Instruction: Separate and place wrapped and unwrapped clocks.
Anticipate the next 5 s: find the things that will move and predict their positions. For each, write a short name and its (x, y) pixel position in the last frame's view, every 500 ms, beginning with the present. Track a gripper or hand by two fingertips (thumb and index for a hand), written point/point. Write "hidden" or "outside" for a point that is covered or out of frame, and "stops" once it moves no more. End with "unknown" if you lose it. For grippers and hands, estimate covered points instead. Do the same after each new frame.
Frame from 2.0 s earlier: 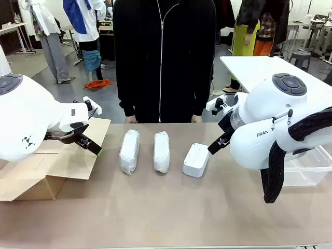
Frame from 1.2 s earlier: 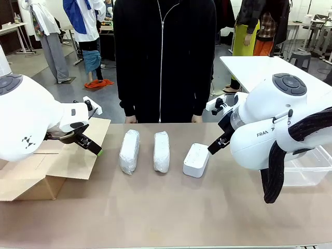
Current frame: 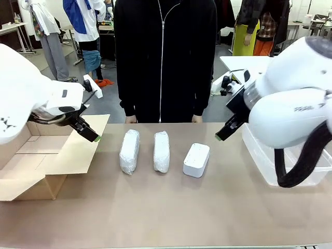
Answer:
hand on the left: (135, 125)/(131, 128) (135, 125)/(131, 128) (135, 125)/(131, 128) (135, 125)/(131, 128) (135, 125)/(131, 128) (135, 125)/(131, 128) (133, 123)/(130, 127) (137, 87)/(132, 88) (144, 96)/(130, 109) (143, 96)/(131, 109) (145, 97)/(133, 110)
robot's left gripper: (97, 138)/(82, 123) (73, 119)/(62, 99) (28, 116)/(22, 94) outside outside stops
robot's right gripper: (234, 121)/(219, 137) (256, 108)/(244, 125) (269, 115)/(265, 133) (291, 118)/(290, 137) (297, 122)/(297, 141) stops

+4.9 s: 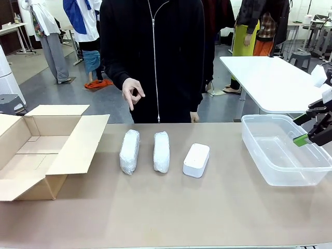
hand on the left: (144, 96)/(132, 110) (147, 98)/(135, 111) (146, 98)/(133, 112) (147, 99)/(133, 112) (148, 98)/(135, 111) (150, 98)/(137, 111) (150, 98)/(137, 112) (149, 99)/(138, 113) stops
robot's left gripper: outside outside (16, 122)/(9, 106) (53, 118)/(39, 108) (83, 119)/(64, 112) (105, 129)/(85, 123) (126, 130)/(107, 125) (134, 134)/(114, 131) (140, 143)/(120, 140) (140, 148)/(120, 144) (140, 152)/(120, 148)

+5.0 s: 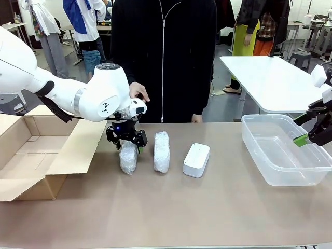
bubble-wrapped clock: (130, 151) (129, 151) (129, 151) (128, 152) (126, 150) (125, 142) (123, 131) (122, 127) (122, 125) stops
hand on the left: (149, 101)/(137, 115) (148, 101)/(137, 115) (148, 101)/(137, 115) (146, 91)/(139, 98) (139, 108)/(136, 110) (136, 123)/(133, 126) (136, 123)/(133, 126) outside outside outside outside
robot's left gripper: (140, 152)/(120, 148) (140, 152)/(120, 149) (139, 152)/(121, 150) (134, 154)/(125, 152) (131, 152)/(126, 151) (128, 145)/(123, 144) (131, 135)/(121, 130) (128, 125)/(124, 124) (131, 127)/(120, 122) stops

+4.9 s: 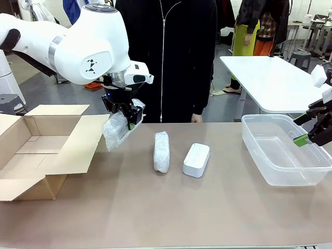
bubble-wrapped clock: (122, 124) (119, 121) (80, 119) (41, 121) (23, 131) (21, 139) (24, 143) (27, 147) (36, 153) (41, 157) (40, 157)
robot's left gripper: (132, 127)/(121, 122) (127, 124)/(116, 119) (95, 118)/(83, 114) (54, 122)/(40, 118) (34, 134)/(22, 131) (33, 143)/(21, 140) (37, 147)/(26, 145) (39, 150)/(26, 147) (42, 148)/(21, 145) (42, 146)/(21, 143) (38, 137)/(16, 133)

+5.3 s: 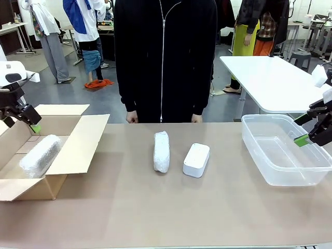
hand on the left: (137, 123)/(133, 125) (137, 123)/(133, 125) (137, 123)/(133, 125) (137, 123)/(133, 125) (137, 123)/(133, 125) (137, 123)/(133, 125) (137, 123)/(133, 125) (137, 123)/(133, 125) (136, 123)/(133, 125) (136, 123)/(132, 125) (140, 107)/(136, 107)
robot's left gripper: (37, 131)/(13, 127) (37, 130)/(13, 126) (37, 130)/(13, 126) (37, 130)/(13, 126) (36, 129)/(13, 123) (15, 131)/(6, 118) outside outside outside/(3, 120) outside/(2, 114) outside/(3, 115)

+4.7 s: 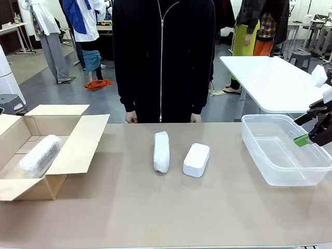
hand on the left: (136, 123)/(132, 125) (143, 97)/(139, 96) (151, 87)/(147, 90) (158, 97)/(154, 113) (159, 97)/(153, 112) (161, 97)/(155, 113) (162, 97)/(156, 112) (164, 98)/(157, 113) (164, 98)/(158, 113) stops
robot's left gripper: outside/(2, 114) outside/(3, 115) outside/(2, 115) outside/(2, 116) outside/(2, 116) (4, 134)/(12, 116) (47, 121)/(49, 111) (97, 106)/(87, 100) (126, 108)/(108, 103) (154, 121)/(134, 118) (167, 125)/(146, 125)

